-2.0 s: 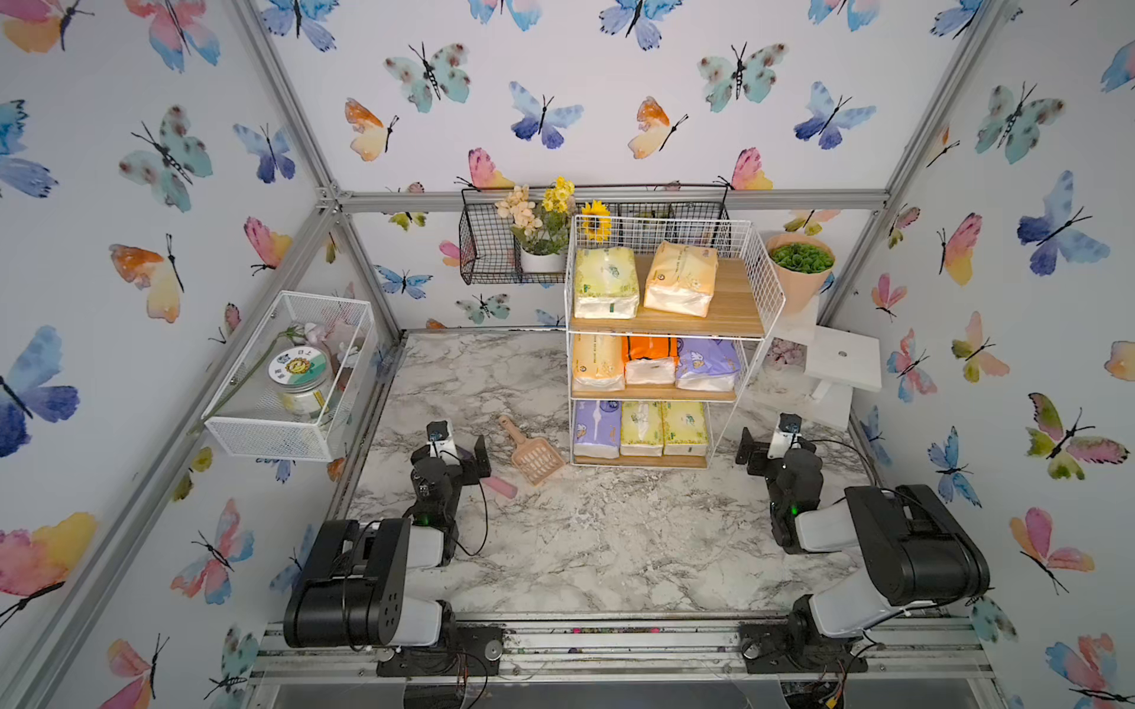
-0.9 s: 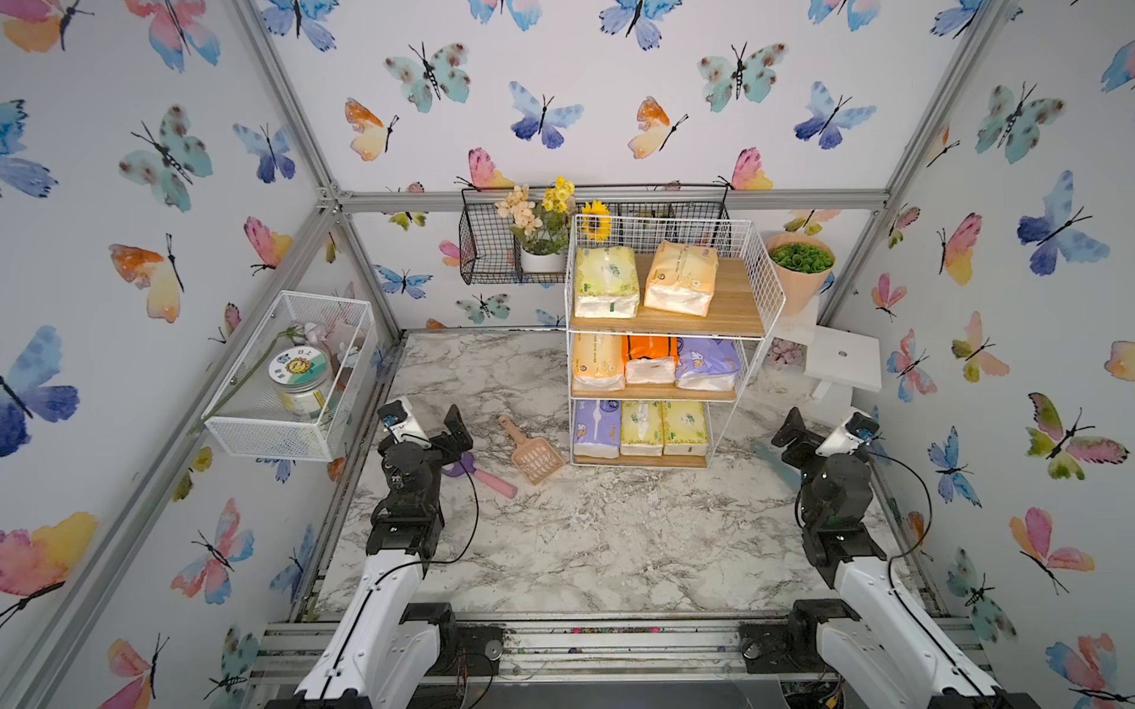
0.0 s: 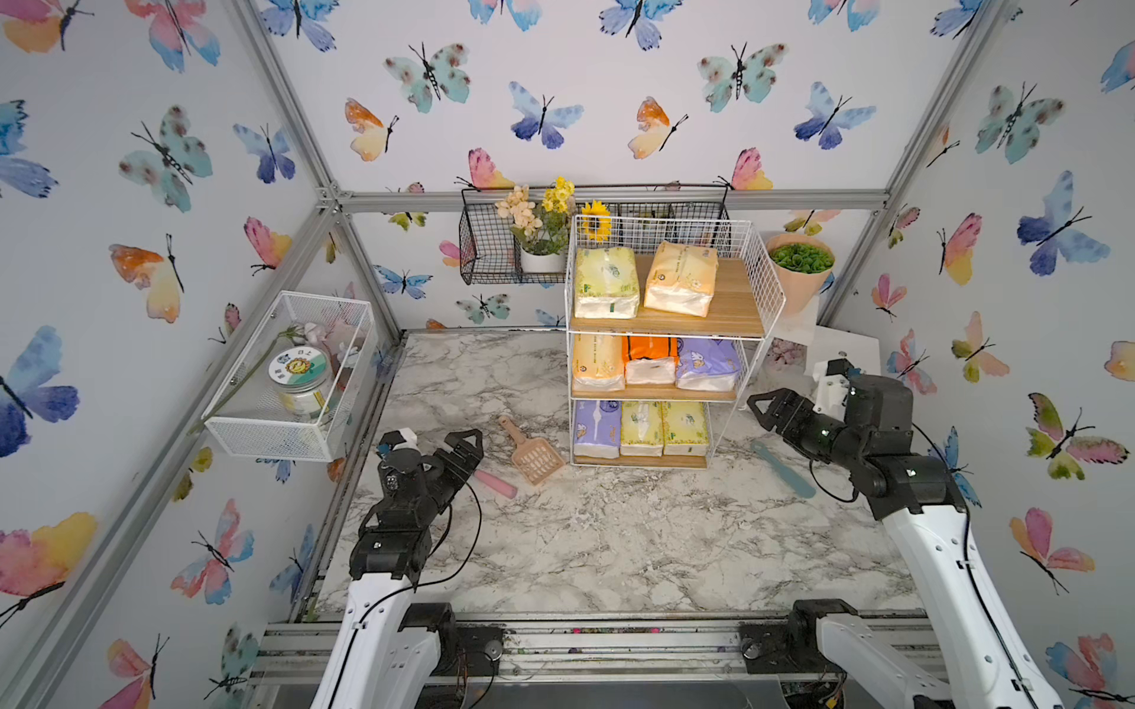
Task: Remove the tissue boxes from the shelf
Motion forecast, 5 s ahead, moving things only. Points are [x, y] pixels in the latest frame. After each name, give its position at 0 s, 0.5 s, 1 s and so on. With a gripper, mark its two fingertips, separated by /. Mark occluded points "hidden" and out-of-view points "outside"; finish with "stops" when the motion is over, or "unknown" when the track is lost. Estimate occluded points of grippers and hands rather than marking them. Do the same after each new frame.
pale orange tissue pack: [681, 280] [681, 280] [681, 280] [681, 280] [681, 280] [681, 283] [689, 300] [694, 314] [702, 325] [699, 333] [696, 352]
robot's left gripper: [459, 465]/[480, 432] [473, 458]/[492, 425] [476, 454]/[493, 421] [474, 446]/[489, 412] [475, 446]/[489, 412] [473, 433]/[485, 398] [540, 409]/[548, 376] [639, 382]/[652, 349] [667, 362]/[677, 328] [678, 348]/[681, 336] [675, 368]/[678, 361]
robot's right gripper: [752, 397]/[775, 415] [767, 340]/[781, 352] [711, 246]/[722, 252] [721, 251]/[740, 262] [703, 274]/[721, 284] [711, 282]/[712, 282] [734, 302]/[734, 302] [731, 320]/[731, 320] [741, 328]/[741, 328] [738, 339]/[738, 340] [743, 353]/[762, 367]

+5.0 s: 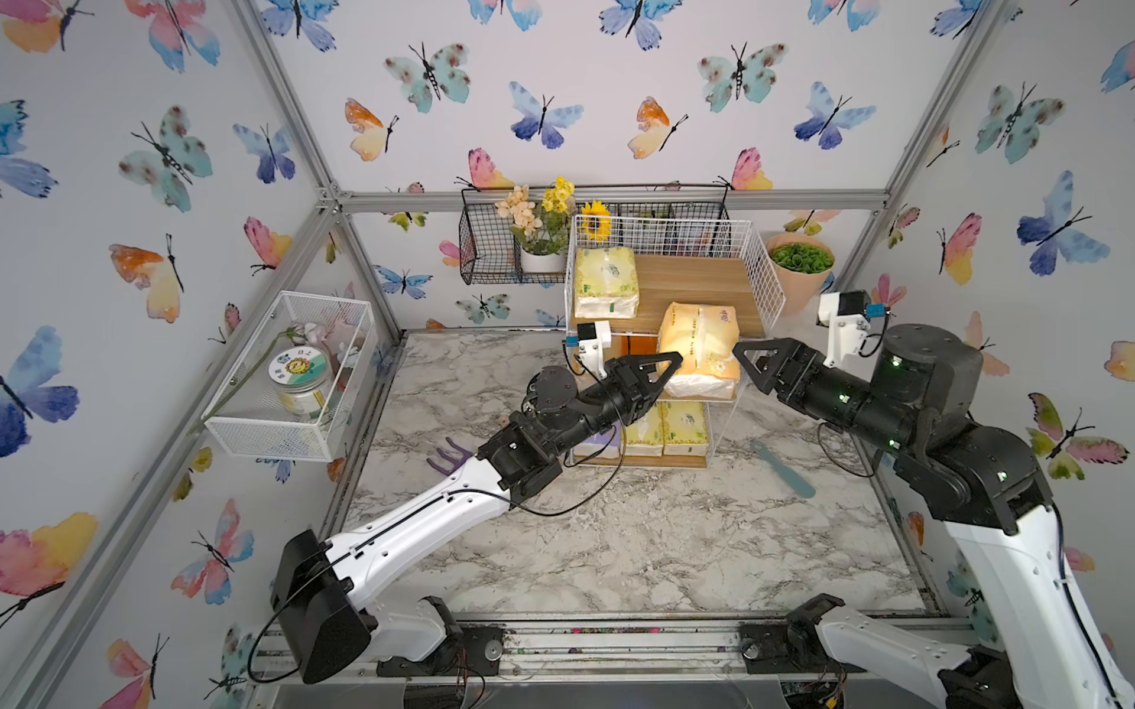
pale orange tissue pack: [699, 349] [669, 392] [671, 411] [671, 429] [650, 480] [586, 541] [562, 542] stops
robot's left gripper: [676, 364]/[679, 357] [641, 407]/[644, 403] [647, 422]/[649, 420] [630, 442]/[641, 428] [537, 476]/[559, 443] [485, 510]/[510, 473] [485, 542]/[505, 502] [488, 540]/[509, 501] [492, 532]/[515, 495] [492, 529]/[516, 492] [498, 511]/[522, 477]
robot's right gripper: [741, 350]/[760, 363] [710, 390]/[719, 404] [691, 398]/[692, 406] [691, 414]/[691, 418] [662, 466]/[666, 469] [586, 526]/[593, 528] [551, 524]/[558, 526] [560, 527]/[582, 533] [563, 541]/[579, 543] [572, 527]/[593, 528] [606, 382]/[623, 382]

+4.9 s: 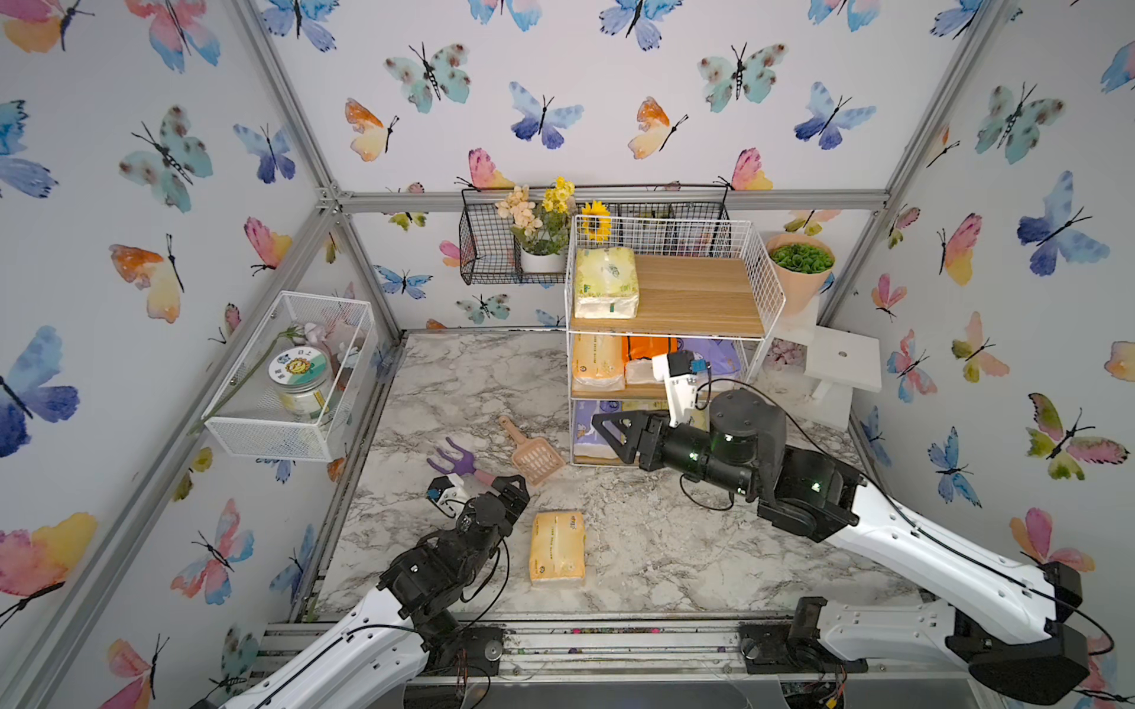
yellow-green tissue pack: [607, 284] [607, 284] [605, 284] [609, 290] [637, 312] [645, 330] [647, 343] [642, 387] [640, 426] [643, 448] [643, 462]
robot's left gripper: [498, 513]/[522, 479] [495, 509]/[517, 474] [490, 509]/[509, 474] [492, 487]/[507, 451] [556, 380]/[570, 352] [617, 365]/[627, 336] [633, 351]/[636, 339] [624, 382]/[626, 377] [624, 444]/[625, 443] [626, 456]/[625, 456] [625, 461]/[623, 461]
robot's right gripper: [596, 420]/[612, 418] [657, 283]/[679, 296] [628, 265]/[644, 274] [634, 279]/[636, 280] [675, 302]/[677, 303] [678, 327]/[679, 328] [681, 339]/[682, 340] [704, 379]/[721, 389] [667, 445]/[675, 452] [666, 446]/[665, 449] [658, 445]/[657, 447]

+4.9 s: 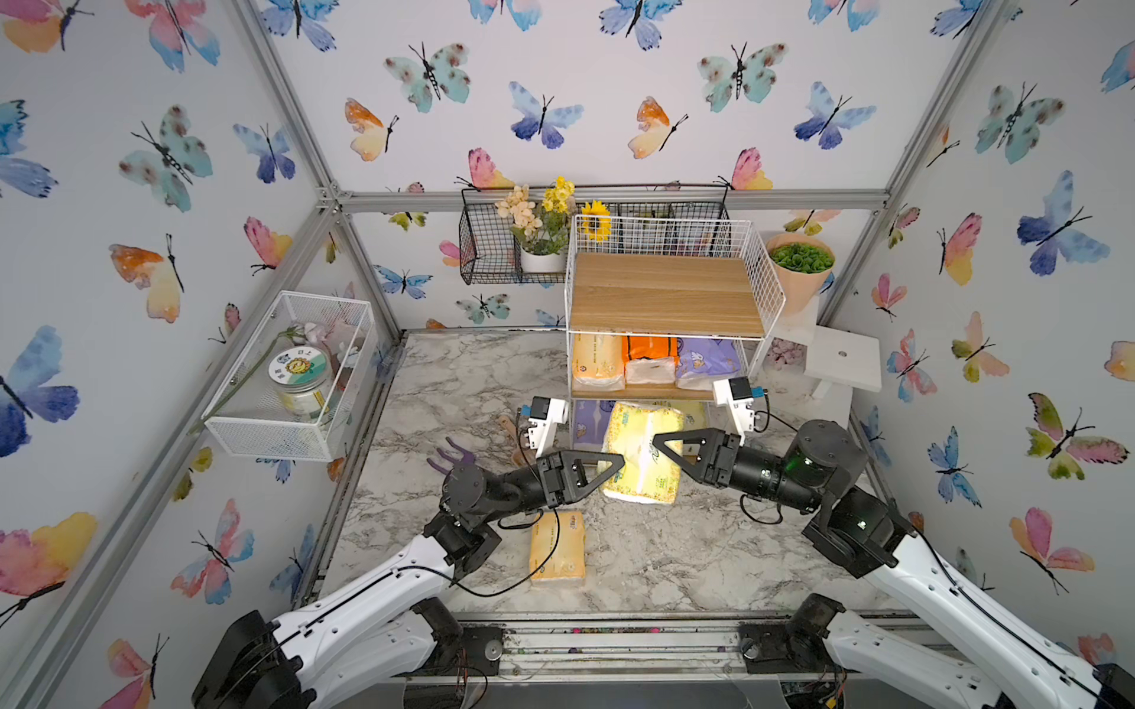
pale orange tissue pack: [557, 546] [557, 546] [557, 546] [557, 546] [557, 546] [549, 547] [531, 548] [516, 549] stops
yellow-green tissue pack: [642, 454] [646, 496] [645, 525] [635, 535] [625, 545] [610, 551] [587, 551] [569, 551] stops
robot's left gripper: [625, 460]/[623, 461] [613, 466]/[618, 460] [554, 481]/[577, 454] [534, 505]/[555, 469] [533, 508]/[554, 471] [533, 509]/[554, 472] [533, 509]/[554, 472] [531, 506]/[553, 470] [528, 509]/[549, 473] stops
robot's right gripper: [660, 445]/[658, 447] [660, 466]/[661, 467] [652, 529]/[657, 531] [627, 533]/[632, 535] [612, 528]/[631, 534] [637, 543]/[651, 547] [599, 540]/[608, 541] [576, 539]/[594, 537] [613, 449]/[630, 452] [601, 386]/[621, 395] [607, 373]/[625, 382]

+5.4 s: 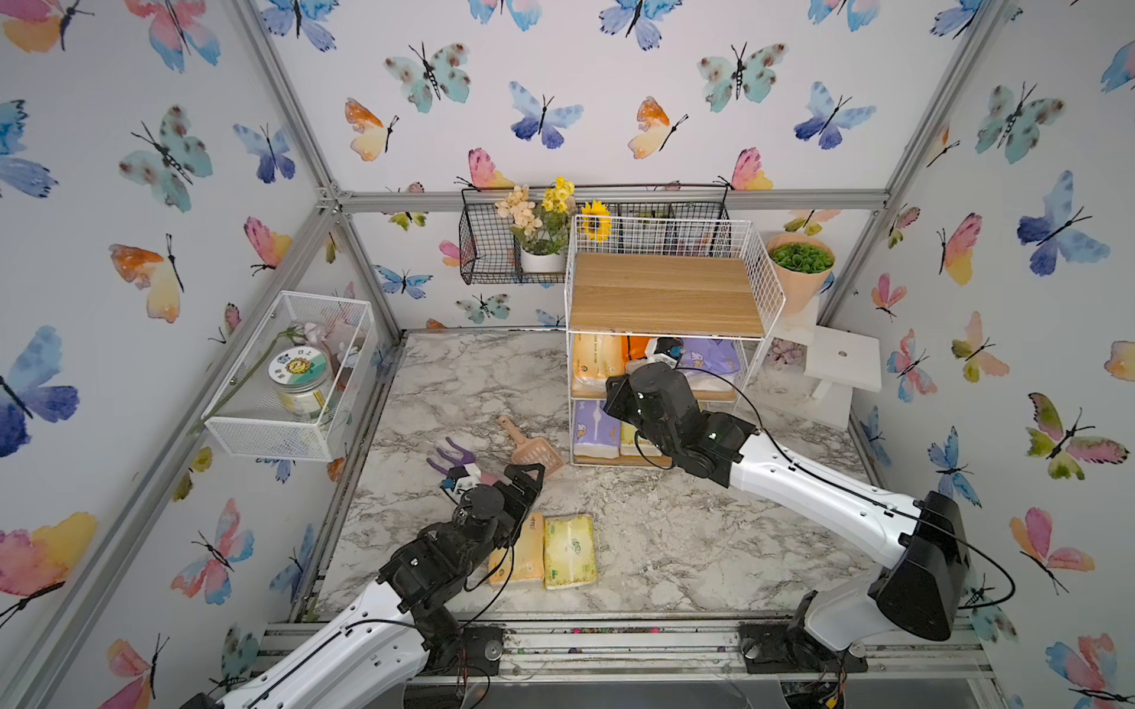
pale orange tissue pack: [598, 360] [601, 372] [603, 388] [604, 398] [609, 407] [615, 422] [616, 432] [615, 437] [619, 456] [624, 476] [626, 497]
robot's left gripper: [525, 505]/[542, 468] [536, 475]/[550, 440] [570, 437]/[579, 406] [589, 421]/[595, 400] [596, 417]/[599, 409] [606, 432]/[608, 427] [603, 442]/[605, 437] [595, 437]/[596, 433] [592, 442]/[593, 439] [585, 451]/[589, 437] [544, 482]/[560, 452]
robot's right gripper: [607, 375]/[614, 379] [617, 393]/[618, 394] [622, 411]/[622, 412] [623, 425]/[624, 425] [616, 419]/[635, 426] [643, 419]/[665, 431] [634, 413]/[651, 428] [632, 422]/[645, 437] [616, 425]/[619, 431] [620, 443]/[622, 445] [644, 518]/[648, 520]

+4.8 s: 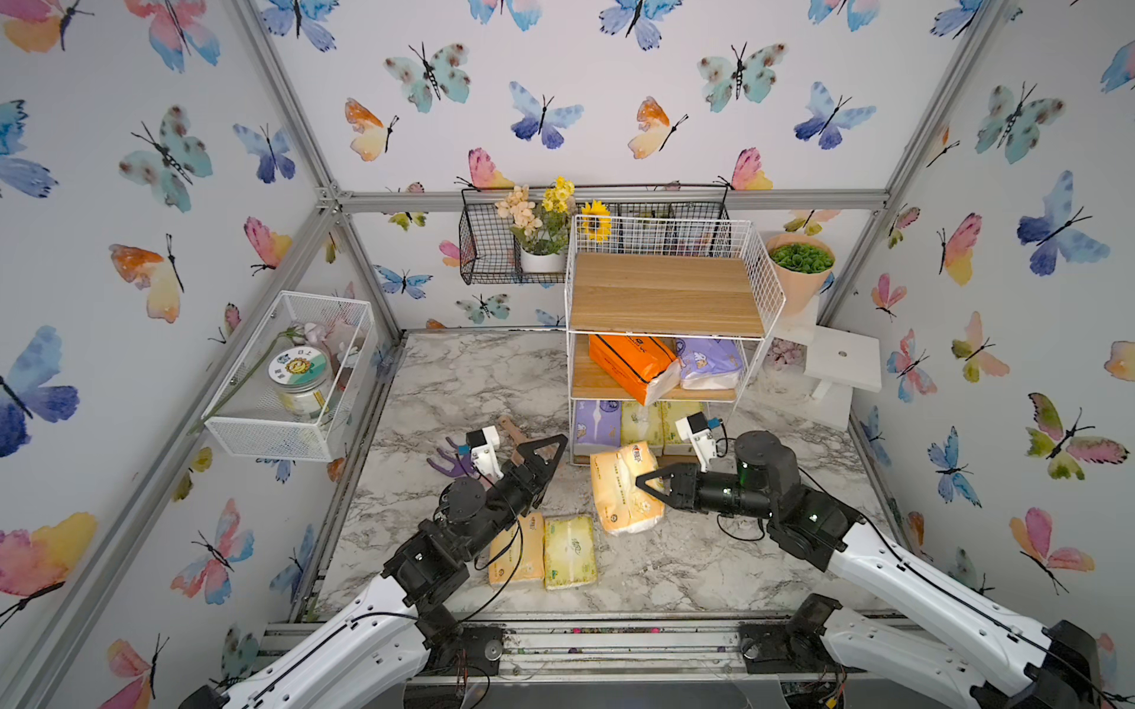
pale orange tissue pack: [516, 549] [516, 549] [516, 549] [508, 549] [486, 548] [474, 548] stops
yellow-green tissue pack: [569, 551] [569, 551] [569, 551] [560, 552] [538, 552] [525, 553] stops
pale orange tissue pack: [626, 487] [626, 512] [626, 537] [616, 552] [591, 555] [576, 557] stops
robot's left gripper: [555, 463]/[566, 439] [540, 494]/[558, 461] [541, 496]/[559, 462] [540, 495]/[559, 461] [539, 495]/[558, 461] [539, 494]/[557, 460] [548, 469]/[561, 441] [613, 417]/[623, 400] [630, 398]/[641, 383] [636, 388]/[643, 379] [634, 386]/[635, 384]
robot's right gripper: [636, 482]/[640, 483] [644, 539]/[649, 542] [625, 537]/[638, 543] [644, 539]/[659, 544] [607, 547]/[616, 549] [588, 539]/[606, 539] [632, 446]/[648, 456] [694, 440]/[706, 456] [701, 445]/[715, 462] [702, 446]/[716, 463] [676, 448]/[696, 464]

